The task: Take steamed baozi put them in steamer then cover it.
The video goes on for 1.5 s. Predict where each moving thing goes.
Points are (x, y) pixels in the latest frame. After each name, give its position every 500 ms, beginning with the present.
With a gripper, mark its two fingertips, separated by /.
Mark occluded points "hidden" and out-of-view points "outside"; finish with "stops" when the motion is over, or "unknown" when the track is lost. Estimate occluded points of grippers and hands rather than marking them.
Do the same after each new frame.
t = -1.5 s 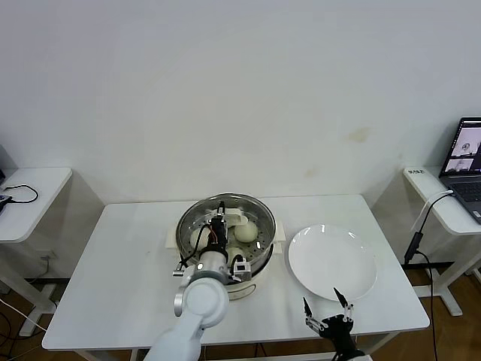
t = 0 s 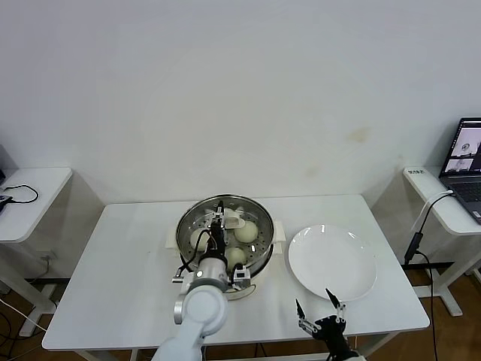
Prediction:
robot's left gripper: (222, 203)/(223, 212) (219, 201)/(225, 223) (186, 220)/(210, 240) (119, 257)/(156, 262)
robot's right gripper: (328, 291)/(299, 300) (329, 293)/(300, 302) (333, 297)/(304, 306) (336, 299)/(307, 309)

